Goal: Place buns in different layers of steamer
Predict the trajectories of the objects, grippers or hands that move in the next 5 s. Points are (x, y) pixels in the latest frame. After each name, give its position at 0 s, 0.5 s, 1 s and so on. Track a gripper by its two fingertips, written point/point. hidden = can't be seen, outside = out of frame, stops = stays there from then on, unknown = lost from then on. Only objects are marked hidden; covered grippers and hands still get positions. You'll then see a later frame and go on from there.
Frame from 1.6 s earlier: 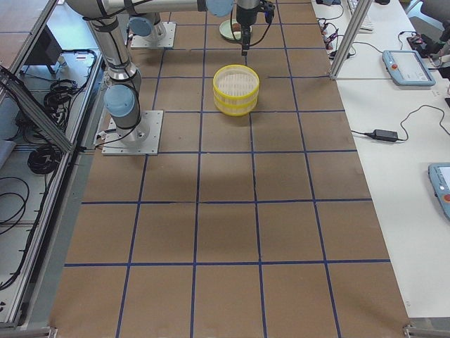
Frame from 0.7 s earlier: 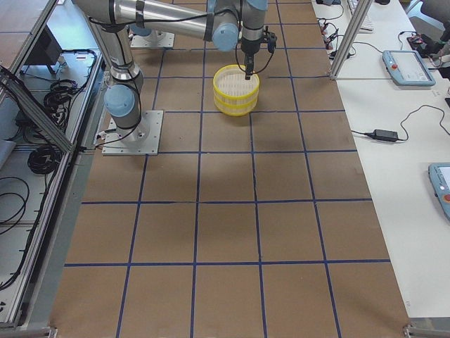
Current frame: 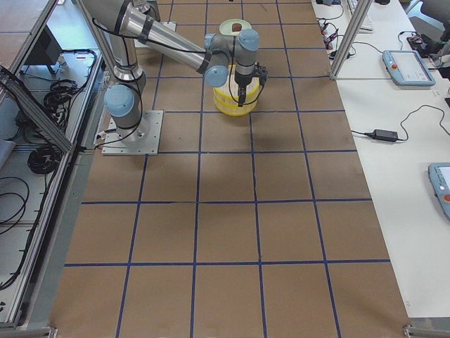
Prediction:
yellow steamer layer with white liner: (236, 85) (238, 83) (240, 82) (242, 83) (244, 93) (244, 103) (242, 113) (240, 119) stops
robot's left gripper: outside outside outside outside/(234, 0) (239, 3)/(242, 11) (238, 18)/(241, 25) (234, 25)/(237, 32) (233, 29)/(236, 35) (235, 31)/(235, 32) (238, 22)/(238, 23) (241, 37)/(242, 37)
robot's right gripper: (240, 92)/(240, 105) (239, 98)/(239, 105) (240, 99)/(240, 100) (245, 93)/(245, 94) (249, 103)/(249, 104) (248, 126)/(248, 127) (245, 138)/(245, 140) stops

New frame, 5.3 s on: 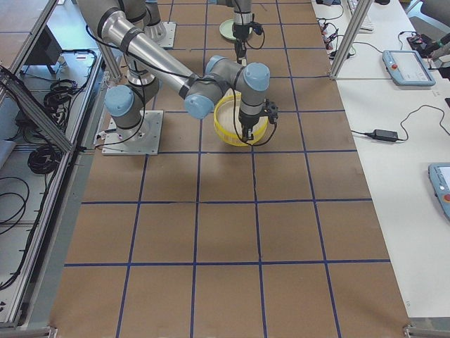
yellow steamer layer with white liner: (241, 120) (241, 120) (241, 123) (241, 121) (241, 117) (242, 106) (246, 84) (246, 76) (243, 79) (241, 82) (240, 84)
robot's left gripper: (239, 62)/(239, 62) (236, 74)/(236, 75) (237, 74)/(240, 78) (239, 71)/(242, 75) (247, 52)/(252, 56) (248, 22)/(252, 29) (242, 13)/(245, 21) stops
robot's right gripper: (245, 139)/(245, 141) (245, 139)/(245, 141) (245, 139)/(245, 141) (245, 139)/(245, 141) (245, 138)/(245, 140) (245, 125)/(246, 126) (246, 99)/(246, 100) (245, 92)/(245, 94) (243, 95)/(243, 96) (242, 96)/(242, 98) (240, 99)/(240, 100)

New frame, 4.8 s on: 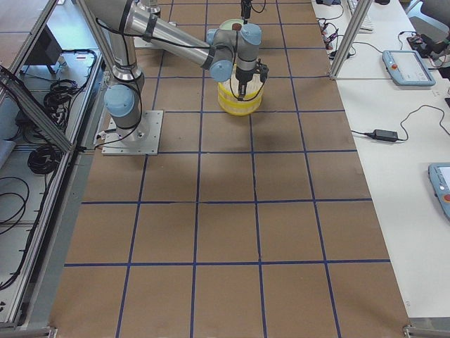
robot's left gripper: (242, 14)/(245, 22) (242, 14)/(245, 22) (242, 14)/(245, 21) (241, 14)/(243, 21) (235, 13)/(237, 20) (233, 20)/(234, 27) (236, 22)/(236, 28) (238, 23)/(238, 24) (251, 21)/(252, 22) (249, 41)/(250, 41) (244, 66)/(245, 67)
robot's right gripper: (240, 98)/(240, 99) (240, 99)/(240, 100) (242, 94)/(241, 102) (250, 83)/(251, 95) (252, 57)/(252, 71) (245, 43)/(245, 57) (245, 44)/(245, 58) (244, 45)/(244, 58) (245, 47)/(245, 60) (246, 51)/(245, 65) (246, 51)/(245, 65)

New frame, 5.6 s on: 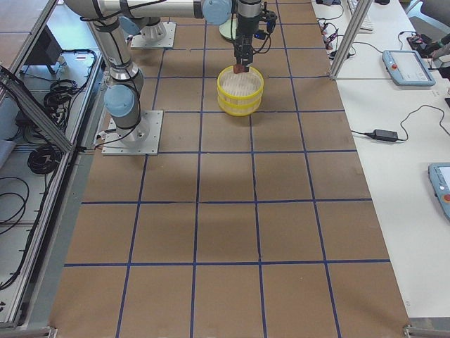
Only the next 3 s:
robot's left gripper: (240, 66)/(247, 70) (239, 64)/(247, 69) (244, 40)/(251, 46) outside/(241, 1) outside outside outside

